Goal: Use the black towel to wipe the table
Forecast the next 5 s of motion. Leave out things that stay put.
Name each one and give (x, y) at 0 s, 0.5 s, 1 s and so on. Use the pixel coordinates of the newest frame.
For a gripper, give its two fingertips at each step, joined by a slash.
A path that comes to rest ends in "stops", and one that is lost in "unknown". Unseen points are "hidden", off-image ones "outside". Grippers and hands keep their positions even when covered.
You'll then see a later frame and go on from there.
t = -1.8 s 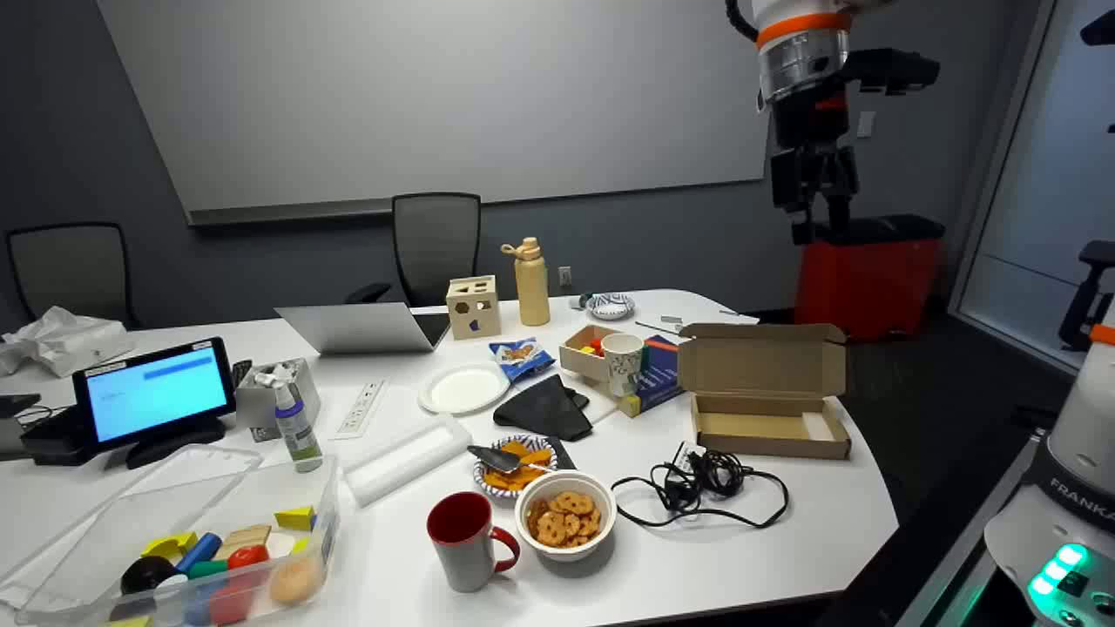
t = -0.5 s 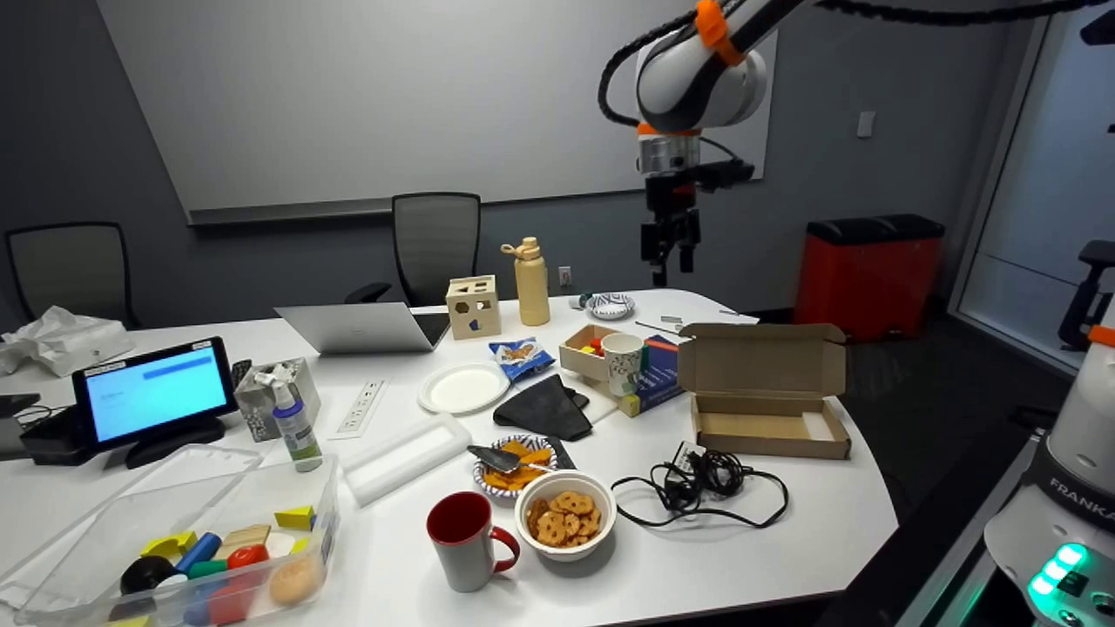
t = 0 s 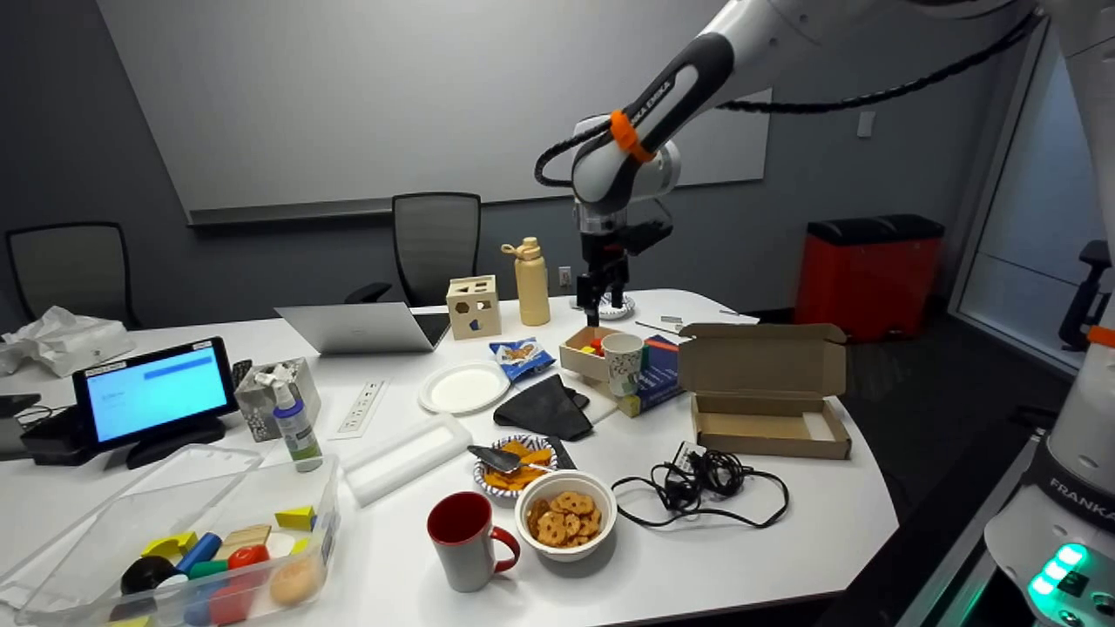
black towel: (544, 409) (544, 409) (544, 409) (544, 409) (542, 408) (542, 406) (543, 395) (562, 380) (587, 382) (606, 401) (622, 420)
gripper: (617, 308)/(596, 325) (577, 345)/(557, 364) (570, 377)/(550, 397) (573, 393)/(554, 414) (568, 400)/(553, 416) (559, 406)/(555, 410) (557, 396)/(555, 399) (577, 368)/(574, 370) (623, 383)/(620, 385) (642, 406)/(639, 408) (641, 412)/(639, 414)

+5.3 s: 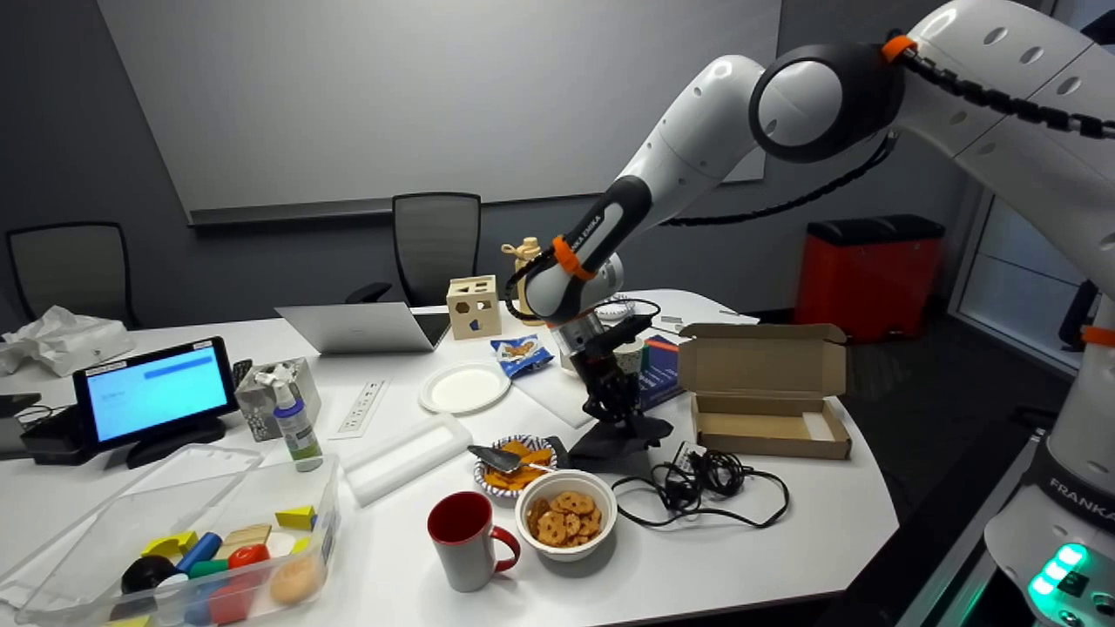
black towel: (620, 439) (616, 451) (627, 448) (619, 454) (612, 459) (605, 465) (611, 471) (617, 473) (628, 458) (636, 445) (613, 452)
gripper: (638, 431)/(635, 434) (635, 440)/(632, 443) (647, 444)/(644, 448) (634, 432)/(631, 435) (614, 440)/(612, 443) (628, 472)/(625, 476) (637, 487)/(633, 491) (641, 486)/(636, 489) (651, 473)/(646, 475) (651, 454)/(646, 456) (631, 447)/(626, 449)

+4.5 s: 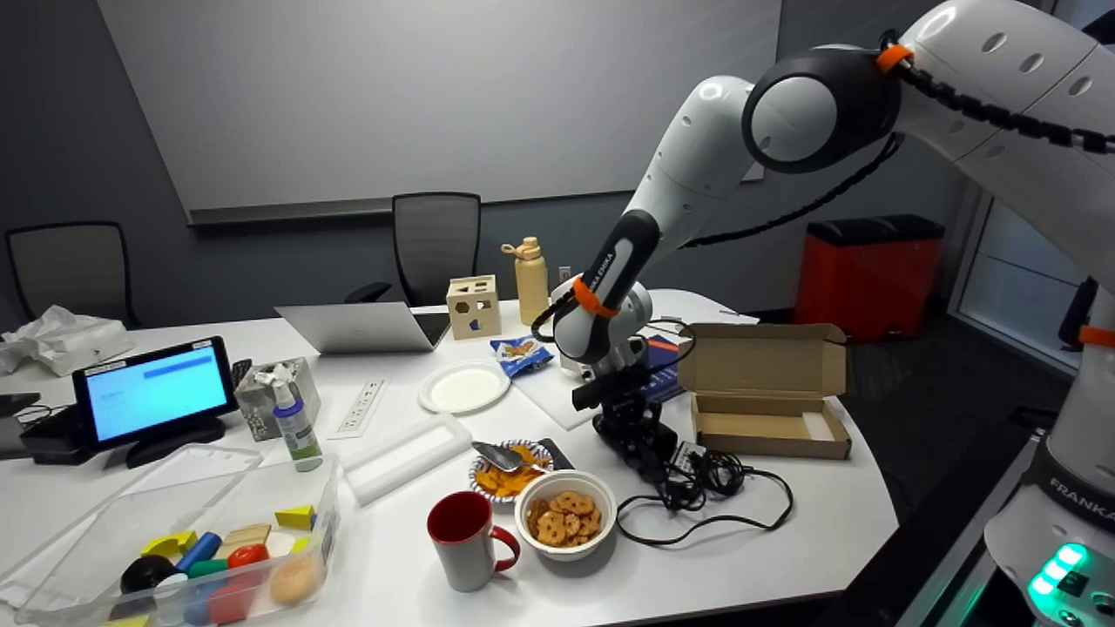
black towel: (638, 444) (614, 451) (591, 458) (615, 487) (626, 481) (636, 461) (611, 447) (582, 435) (559, 421) stops
metal scoop: (505, 460) (505, 460) (505, 460) (497, 481) stops
gripper: (651, 455)/(647, 457) (633, 447)/(628, 449) (610, 464)/(606, 467) (634, 502)/(629, 505) (649, 498)/(644, 500) (658, 474)/(653, 476) (637, 448)/(633, 450) (596, 437)/(592, 439) (577, 419)/(574, 421) (577, 396)/(562, 407) (582, 388)/(552, 414)

